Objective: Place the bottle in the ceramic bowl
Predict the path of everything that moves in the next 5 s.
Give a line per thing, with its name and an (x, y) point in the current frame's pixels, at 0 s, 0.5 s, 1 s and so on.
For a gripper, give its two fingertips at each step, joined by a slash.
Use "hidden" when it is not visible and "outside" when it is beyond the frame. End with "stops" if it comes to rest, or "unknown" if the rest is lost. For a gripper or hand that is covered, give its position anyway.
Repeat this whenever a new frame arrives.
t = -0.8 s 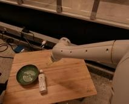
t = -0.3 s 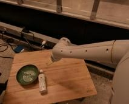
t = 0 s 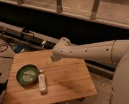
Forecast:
robot's right gripper: (47, 64)/(59, 56) (47, 64)/(59, 56) (47, 64)/(59, 56) (47, 64)/(59, 56) (43, 64)/(52, 53) (36, 67)/(44, 55) (42, 72)/(52, 60) (44, 73)/(54, 62) (43, 79)/(55, 68) (43, 85)/(54, 74) (38, 87)/(49, 76)

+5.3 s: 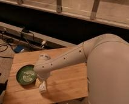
white bottle: (42, 82) (42, 82) (42, 82) (42, 82) (41, 82) (44, 81) (46, 77) (45, 72) (38, 69) (28, 69) (28, 69)
robot's right gripper: (38, 87)/(49, 76) (37, 87)/(48, 76) (37, 87)/(48, 77) (37, 87)/(46, 79) (40, 85)/(42, 83) (44, 83)/(45, 82) (49, 79)/(50, 78) (49, 73)/(49, 72) (39, 68)/(39, 67) (28, 71)/(28, 70) (26, 74)/(30, 67)

